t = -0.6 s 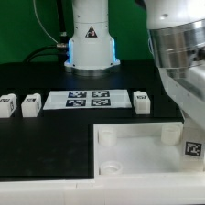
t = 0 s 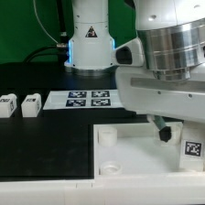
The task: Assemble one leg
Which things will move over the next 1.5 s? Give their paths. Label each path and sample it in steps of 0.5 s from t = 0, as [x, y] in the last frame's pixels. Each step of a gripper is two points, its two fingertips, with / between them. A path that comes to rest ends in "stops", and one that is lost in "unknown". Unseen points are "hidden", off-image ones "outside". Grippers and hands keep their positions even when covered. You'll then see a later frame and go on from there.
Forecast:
gripper: [170, 140]/outside [174, 141]/outside [183, 141]/[197, 148] [189, 140]/[192, 150]

